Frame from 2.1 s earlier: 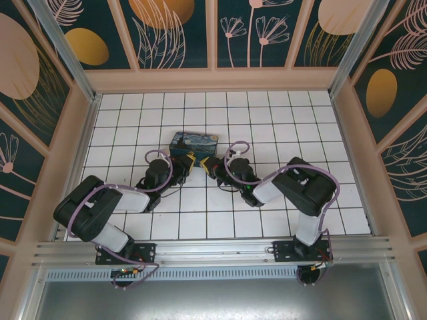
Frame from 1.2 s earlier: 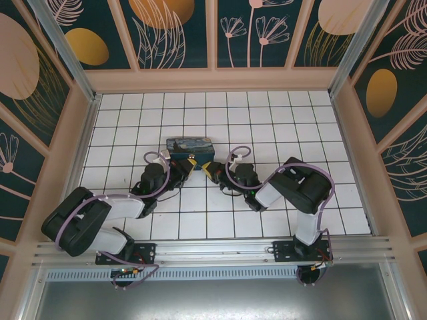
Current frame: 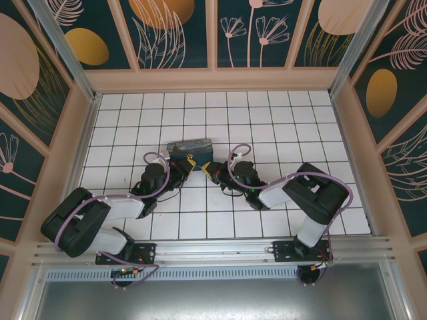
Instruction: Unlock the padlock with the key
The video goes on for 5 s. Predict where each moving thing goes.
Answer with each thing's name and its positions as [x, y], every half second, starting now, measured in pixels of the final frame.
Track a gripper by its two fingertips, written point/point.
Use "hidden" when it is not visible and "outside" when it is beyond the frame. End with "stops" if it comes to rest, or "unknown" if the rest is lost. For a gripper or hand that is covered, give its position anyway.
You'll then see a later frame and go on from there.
Starry Night tin box: [191, 155] [189, 155] [189, 154] [187, 153] [183, 150] [178, 148] [176, 148] [175, 148] [173, 147] [180, 148] [190, 150]
small blue padlock: [193, 165] [193, 165] [193, 165] [190, 163] [187, 161] [185, 160] [183, 159] [182, 158] [182, 158] [189, 160] [196, 161]
robot's left gripper: [194, 164]/[194, 163] [193, 163]/[193, 162] [192, 163]/[193, 162] [190, 161]/[190, 160] [188, 160]/[188, 158] [184, 158]/[184, 157] [181, 158]/[182, 156] [182, 157]/[183, 155] [181, 157]/[182, 156] [189, 159]/[190, 158] [194, 159]/[194, 158]
robot's right gripper: [204, 166]/[204, 166] [203, 164]/[203, 164] [201, 165]/[201, 165] [198, 164]/[198, 164] [195, 161]/[195, 161] [191, 158]/[191, 158] [189, 157]/[189, 157] [188, 156]/[188, 156] [186, 156]/[186, 156] [191, 154]/[196, 161] [203, 172]/[213, 171]

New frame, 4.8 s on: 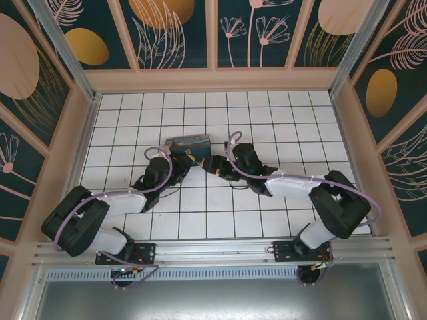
robot's right gripper: [202, 164]/[211, 168] [204, 172]/[212, 169] [205, 165]/[212, 161] [204, 163]/[209, 160] [203, 161]/[208, 158] [203, 159]/[203, 159] [203, 162]/[204, 161] [207, 161]/[217, 155] [203, 169]/[212, 162] [202, 163]/[207, 159] [202, 161]/[202, 161]

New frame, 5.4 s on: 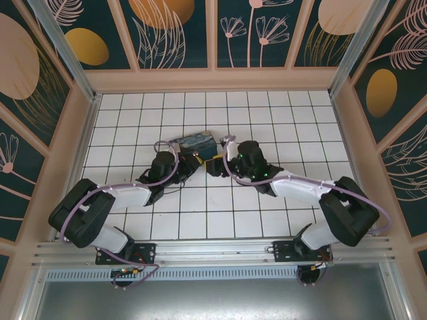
Starry Night tin box: [193, 148] [195, 151] [196, 151] [195, 151] [196, 151] [197, 151] [197, 151] [199, 149] [201, 148] [203, 146] [204, 145]
small blue padlock: [203, 165] [202, 169] [206, 170] [207, 170] [207, 170] [208, 169] [209, 169] [209, 168] [210, 167] [211, 165] [211, 163]
robot's left gripper: [199, 162]/[200, 161] [198, 168]/[201, 165] [192, 168]/[200, 161] [187, 149]/[201, 141] [181, 147]/[199, 141] [182, 146]/[200, 140] [178, 147]/[196, 142] [175, 148]/[193, 146] [176, 147]/[194, 148] [179, 145]/[197, 146] [180, 144]/[197, 145]
robot's right gripper: [205, 163]/[214, 159] [204, 171]/[212, 171] [208, 152]/[215, 154] [208, 162]/[216, 161] [207, 169]/[215, 167] [206, 168]/[211, 167] [209, 169]/[209, 169] [211, 168]/[211, 168] [211, 167]/[212, 167] [214, 164]/[214, 164] [215, 161]/[215, 162]

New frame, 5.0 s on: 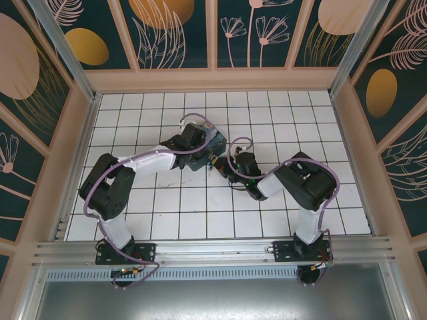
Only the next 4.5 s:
Starry Night tin box: [204, 145] [206, 141] [209, 139] [210, 138] [207, 137] [203, 136] [195, 141] stops
small blue padlock: [211, 163] [216, 156] [220, 151] [227, 152] [234, 157] [240, 162] [244, 165] stops
small silver keys: [210, 169] [214, 162] [218, 157] [225, 158] [230, 163] [236, 167] [239, 171] stops
robot's left gripper: [180, 144]/[197, 145] [183, 141]/[199, 142] [187, 140]/[202, 141] [189, 140]/[203, 141] [188, 139]/[202, 140] [184, 141]/[205, 143] [173, 135]/[198, 135] [119, 140]/[145, 134] [106, 154]/[130, 146] [110, 150]/[134, 145]
robot's right gripper: [215, 161]/[215, 162] [219, 151]/[220, 151] [225, 149]/[225, 149] [227, 142]/[227, 142] [235, 141]/[235, 142] [240, 156]/[246, 162] [261, 131]/[278, 144] [299, 130]/[321, 142] [296, 143]/[319, 151] [293, 144]/[315, 149]

